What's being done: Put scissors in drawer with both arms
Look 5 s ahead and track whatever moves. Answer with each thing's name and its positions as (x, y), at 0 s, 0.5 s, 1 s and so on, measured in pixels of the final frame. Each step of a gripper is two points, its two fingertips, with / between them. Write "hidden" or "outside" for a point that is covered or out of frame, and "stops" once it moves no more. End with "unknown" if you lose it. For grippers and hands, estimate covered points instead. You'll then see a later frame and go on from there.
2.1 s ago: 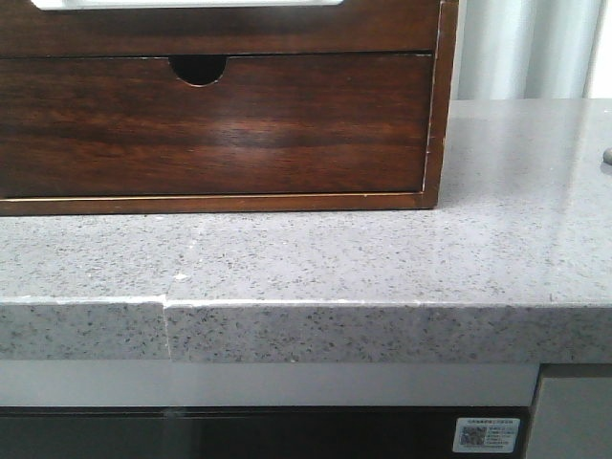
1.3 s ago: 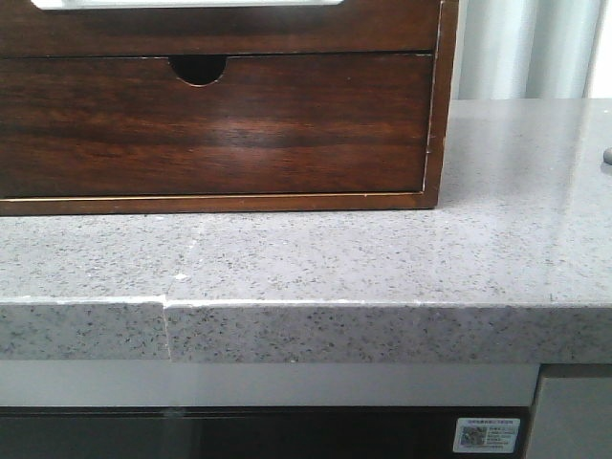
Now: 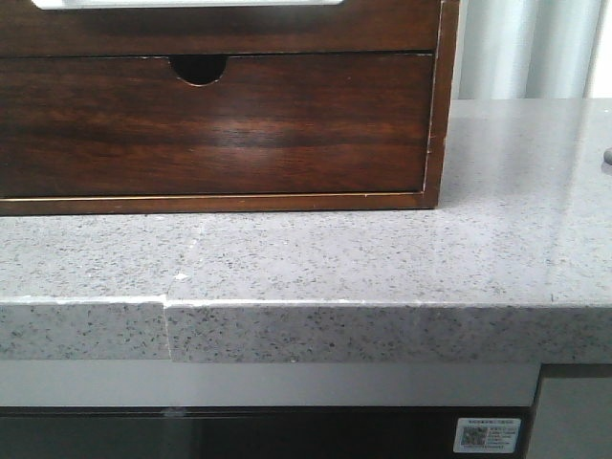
wooden drawer with white handle: (218, 27) (218, 27) (218, 27) (218, 27) (218, 27) (218, 27) (218, 27) (230, 30) (251, 44) stops
left gripper: outside outside outside outside outside (79, 38)/(69, 26) (103, 12)/(92, 2) outside outside outside outside

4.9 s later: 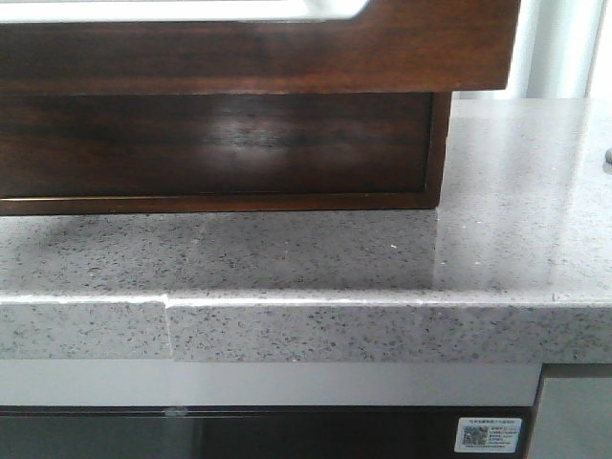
grey-handled scissors: (608, 156) (608, 156) (608, 156) (608, 156) (608, 156) (606, 135) hidden hidden hidden hidden hidden

